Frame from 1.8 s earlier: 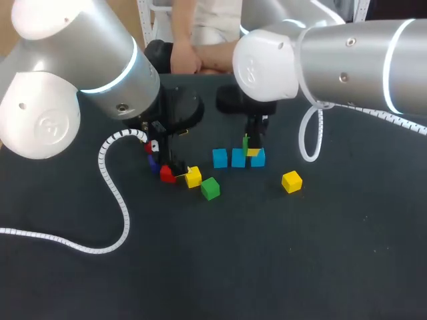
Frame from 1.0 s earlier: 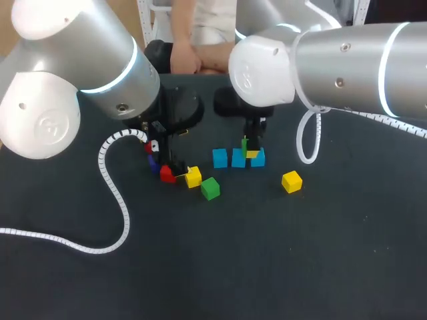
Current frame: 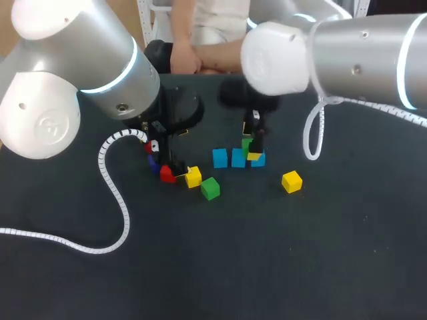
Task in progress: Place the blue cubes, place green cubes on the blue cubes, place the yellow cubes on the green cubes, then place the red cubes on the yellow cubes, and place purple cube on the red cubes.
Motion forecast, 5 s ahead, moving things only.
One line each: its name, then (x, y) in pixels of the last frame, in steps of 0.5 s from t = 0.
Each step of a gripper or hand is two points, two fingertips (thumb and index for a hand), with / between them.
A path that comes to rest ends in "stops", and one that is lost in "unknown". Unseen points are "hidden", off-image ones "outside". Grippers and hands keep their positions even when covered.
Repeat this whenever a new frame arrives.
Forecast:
robot's right gripper: (252, 159)/(248, 134) (272, 147)/(266, 124) (284, 146)/(277, 122) (289, 150)/(281, 126) (290, 152)/(281, 129) (294, 148)/(286, 124) (299, 149)/(290, 125) (297, 147)/(287, 122) stops

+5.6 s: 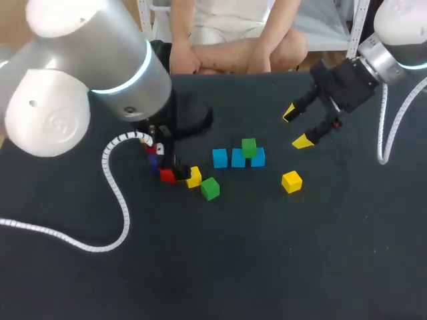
hand on the right: (248, 73)/(254, 80) (248, 73)/(254, 80) (248, 73)/(254, 80) (248, 73)/(254, 80) (248, 73)/(254, 80) (248, 73)/(254, 80) (246, 73)/(253, 80) (237, 71)/(246, 79) (236, 64)/(246, 74) stops
robot's left gripper: (190, 136)/(190, 175) (202, 153)/(196, 191) (206, 170)/(202, 207) (205, 172)/(210, 206) (212, 173)/(216, 206) (224, 172)/(215, 206) (210, 175)/(204, 210) (206, 174)/(205, 207) (213, 174)/(213, 205) (211, 176)/(214, 207) (209, 179)/(215, 208)

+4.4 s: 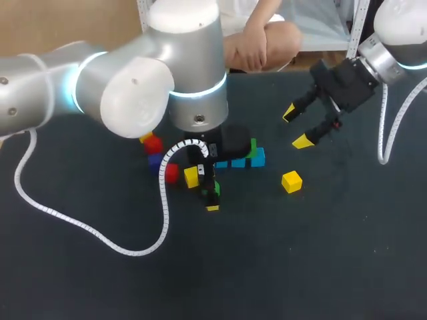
green cube: (210, 189) (210, 191) (212, 195) (218, 202) (226, 207) stops
robot's left gripper: (210, 176)/(213, 207) (209, 178)/(215, 209) (213, 194)/(216, 205) (221, 195)/(223, 205) (229, 201)/(232, 214) (225, 185)/(232, 216) (211, 182)/(218, 215) (213, 185)/(220, 218) (218, 187)/(225, 219) (219, 186)/(225, 218) (220, 190)/(225, 213)

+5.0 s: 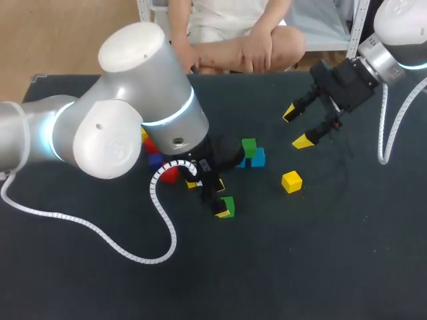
green cube: (226, 207) (226, 205) (225, 201) (219, 198) (212, 183) (204, 167) (206, 155) (209, 148) (215, 146) (216, 144) (219, 145)
robot's left gripper: (220, 190)/(225, 213) (222, 192)/(226, 212) (223, 196)/(225, 207) (217, 193)/(220, 204) (208, 183)/(210, 194) (201, 162)/(203, 174) (205, 148)/(206, 160) (206, 142)/(207, 153) (212, 140)/(213, 150) stops

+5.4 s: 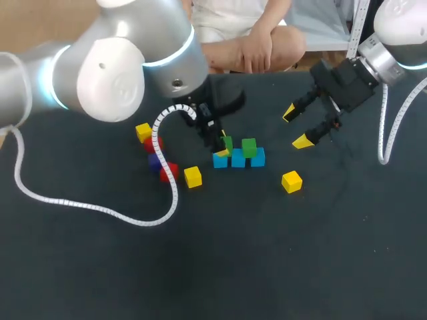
robot's left gripper: (222, 142)/(223, 152) (228, 141)/(230, 151) (228, 145)/(230, 155) (229, 149)/(232, 158) (229, 147)/(231, 157) stops

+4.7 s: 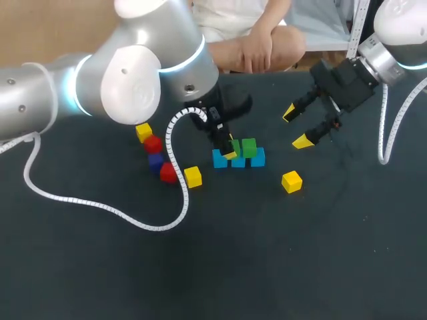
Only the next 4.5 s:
hand on the right: (240, 63)/(249, 73) (239, 63)/(248, 73) (264, 13)/(270, 17) (261, 27)/(269, 34) (252, 57)/(262, 68) stops

